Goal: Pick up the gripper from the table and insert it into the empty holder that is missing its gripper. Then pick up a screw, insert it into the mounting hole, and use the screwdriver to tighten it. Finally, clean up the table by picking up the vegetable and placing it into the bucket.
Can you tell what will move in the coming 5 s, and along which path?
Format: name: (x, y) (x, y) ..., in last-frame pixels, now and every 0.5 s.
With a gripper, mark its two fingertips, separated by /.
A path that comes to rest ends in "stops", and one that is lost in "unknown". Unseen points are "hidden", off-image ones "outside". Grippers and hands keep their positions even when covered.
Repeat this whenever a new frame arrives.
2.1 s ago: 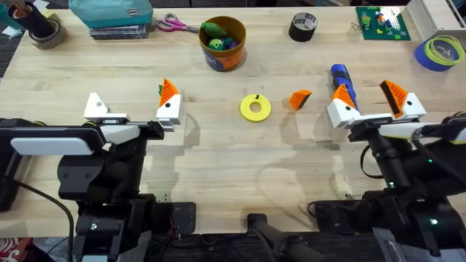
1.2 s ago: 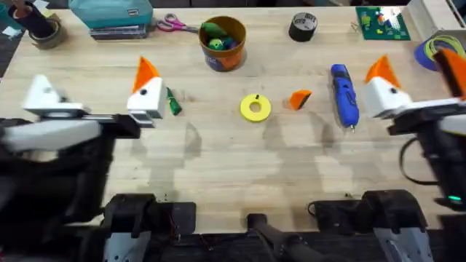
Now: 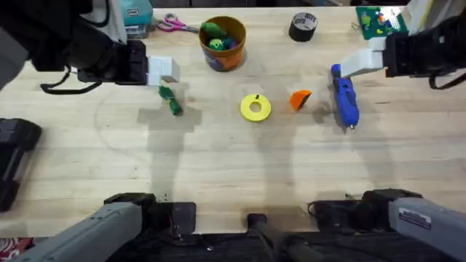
green toy vegetable bundle: (170, 100) (170, 100) (170, 100) (167, 101) (161, 104) stops
left gripper: (93, 76)/(167, 82) (110, 90)/(172, 82) (131, 101)/(175, 91) (149, 104)/(174, 103) (146, 98)/(163, 99) (116, 81)/(149, 77) (83, 84)/(146, 64) (71, 80)/(151, 57) (67, 48)/(157, 48) (67, 43)/(158, 51) (74, 47)/(167, 57)

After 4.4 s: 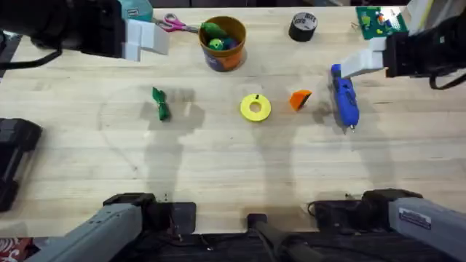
left gripper: (66, 42)/(156, 49) (73, 46)/(165, 56) (80, 49)/(174, 62) (100, 62)/(187, 76) (135, 76)/(209, 104) (175, 87)/(234, 138) (178, 92)/(235, 139) (182, 97)/(235, 141) (186, 102)/(236, 143) stops

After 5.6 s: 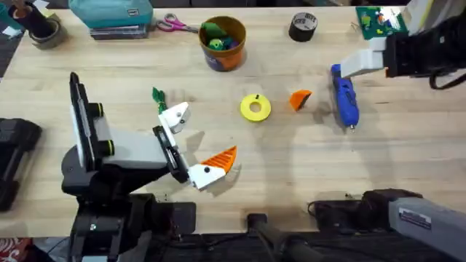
orange gripper finger: (300, 100) (300, 100) (300, 100) (300, 100) (300, 100) (300, 100) (302, 101) (309, 63) (280, 27) (260, 40) (244, 65)
right gripper: (348, 74)/(387, 73) (334, 78)/(372, 73) (310, 90)/(346, 84) (291, 99)/(324, 93) (293, 99)/(317, 95) (295, 98)/(310, 98) (300, 98)/(308, 99) (308, 59)/(315, 62) (281, 23)/(287, 30) (263, 36)/(268, 44) (249, 61)/(253, 70)

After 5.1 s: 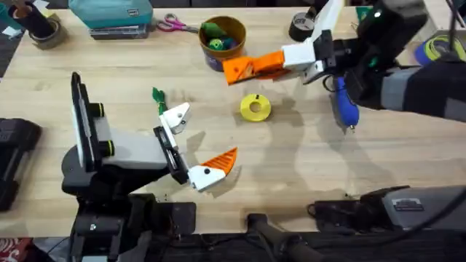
orange gripper finger: (241, 70) (228, 96) (227, 100) (222, 111) (216, 114) (210, 117) (204, 121) (202, 120) stops
right gripper: (246, 65)/(250, 75) (233, 92)/(237, 100) (232, 95)/(237, 104) (227, 106)/(232, 115) (221, 110)/(226, 118) (216, 113)/(220, 122) (210, 116)/(215, 125) (208, 116)/(213, 124) stops

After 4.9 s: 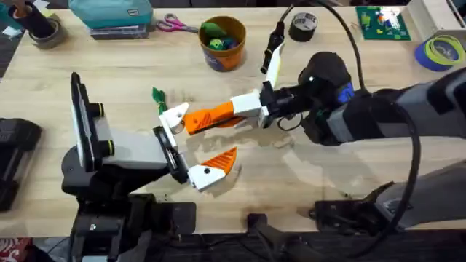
orange gripper finger: (201, 121) (195, 120) (194, 120) stops
right gripper: (206, 116)/(211, 125) (200, 116)/(206, 124) (199, 115)/(205, 124) (196, 113)/(202, 122) (193, 112)/(199, 121) (191, 111)/(197, 120) (191, 109)/(198, 121) (195, 102)/(204, 119) (224, 81)/(230, 102) (267, 68)/(285, 80) (288, 74)/(318, 75)

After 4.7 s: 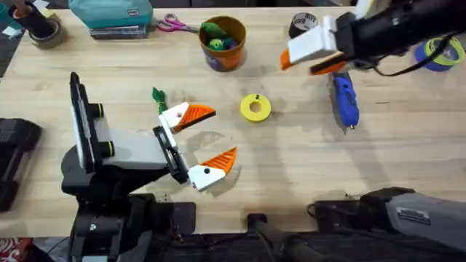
right gripper: (282, 68)/(310, 72) (292, 78)/(323, 77) (301, 87)/(336, 82) (299, 94)/(335, 87) (293, 100)/(330, 92) (281, 104)/(317, 95) (265, 103)/(298, 95) (257, 104)/(287, 95) (253, 103)/(279, 96) (251, 103)/(272, 96) (249, 102)/(265, 97)

